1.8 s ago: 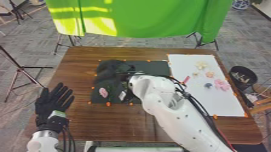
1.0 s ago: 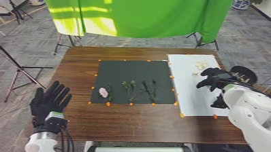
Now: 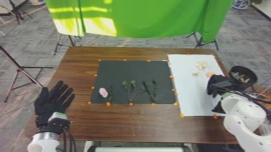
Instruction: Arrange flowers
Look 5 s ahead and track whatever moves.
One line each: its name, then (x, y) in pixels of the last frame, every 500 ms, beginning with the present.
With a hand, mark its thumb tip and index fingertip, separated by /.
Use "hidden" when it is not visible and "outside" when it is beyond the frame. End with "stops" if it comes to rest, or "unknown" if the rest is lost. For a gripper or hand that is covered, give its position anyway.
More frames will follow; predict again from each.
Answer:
left hand: (45, 88)/(61, 82) (45, 88)/(61, 82) (49, 87)/(65, 81) (53, 85)/(68, 79) (56, 83)/(72, 78) (55, 84)/(70, 79) (54, 84)/(69, 79) (52, 85)/(67, 79) (50, 86)/(65, 80) (54, 84)/(69, 79) (55, 83)/(70, 78)
right hand: (210, 93)/(208, 89) (194, 80)/(192, 76) (165, 80)/(163, 76) (136, 80)/(133, 76) (106, 80)/(104, 76) (107, 82)/(104, 78) (108, 83)/(105, 80) (111, 83)/(108, 78) (118, 76)/(114, 69) (112, 80)/(108, 75) (109, 86)/(106, 81)

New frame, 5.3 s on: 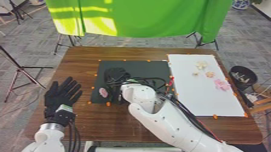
pink lily flower: (222, 84) (222, 84) hidden (222, 84) hidden hidden (197, 76) (138, 76) (129, 81) (128, 83) (129, 85)
left hand: (55, 82)/(70, 78) (52, 84)/(68, 78) (46, 85)/(61, 79) (41, 86)/(57, 79) (44, 87)/(60, 80) (47, 87)/(63, 81) (48, 87)/(64, 80) (53, 88)/(69, 82) (56, 85)/(71, 79) stops
right hand: (109, 87)/(106, 82) (120, 74)/(119, 65) (177, 68)/(181, 54) (219, 91)/(223, 76) (221, 94)/(223, 87) (220, 90)/(222, 85) (199, 81)/(189, 76) (140, 79)/(132, 75) (130, 84)/(124, 80) (130, 85)/(123, 82) (134, 85)/(127, 80)

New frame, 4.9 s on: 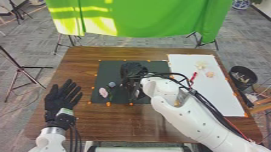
right hand: (129, 86)/(122, 82) (153, 80)/(148, 75) (177, 74)/(174, 68) (194, 74)/(191, 68) (197, 80)/(194, 75) (195, 82)/(192, 78) (169, 75)/(166, 72) (144, 86)/(141, 81) (142, 87)/(138, 83) (141, 88)/(137, 81) (142, 86)/(136, 78)

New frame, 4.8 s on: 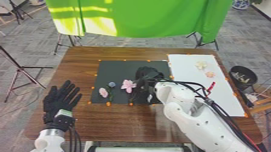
peach flower: (210, 75) (210, 75) (210, 75) (210, 75) (210, 77) (208, 78) (205, 80) (191, 79) (174, 77) (157, 74) (153, 77)
right hand: (141, 88)/(136, 79) (142, 83)/(137, 76) (141, 81)/(142, 71) (196, 73)/(199, 61) (210, 82)/(212, 74) (209, 81)/(211, 75) (206, 78)/(208, 71) (191, 79)/(193, 71) (173, 79)/(176, 71) (156, 79)/(159, 72) (152, 81)/(153, 74)

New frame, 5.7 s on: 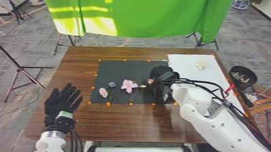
peach flower: (151, 81) (151, 84) (151, 87) stops
cream flower: (201, 65) (201, 65) (201, 65) hidden hidden hidden (189, 74) (172, 87) (166, 88) (164, 88) (162, 89)
left hand: (55, 89)/(69, 84) (55, 89)/(69, 84) (55, 90)/(69, 84) (59, 85)/(73, 79) (62, 81)/(77, 75) (62, 81)/(76, 75) (61, 82)/(76, 75) (61, 82)/(76, 76) (61, 83)/(75, 77) (57, 83)/(72, 77) (52, 83)/(69, 76)
right hand: (151, 85)/(150, 79) (152, 84)/(150, 76) (152, 83)/(151, 73) (179, 76)/(181, 67) (200, 73)/(201, 65) (196, 73)/(199, 65) (187, 77)/(191, 69) (171, 91)/(174, 81) (165, 92)/(167, 82) (165, 83)/(169, 70) (167, 71)/(174, 55)

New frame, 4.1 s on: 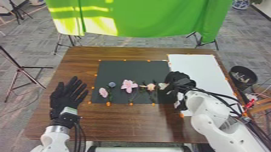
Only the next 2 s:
left hand: (61, 83)/(75, 77) (56, 83)/(72, 77) (51, 83)/(68, 76) (44, 79)/(59, 71) (44, 78)/(58, 70)
right hand: (164, 92)/(166, 82) (166, 80)/(170, 67) (168, 69)/(175, 52) (200, 41)/(197, 53) (199, 49)/(198, 57)

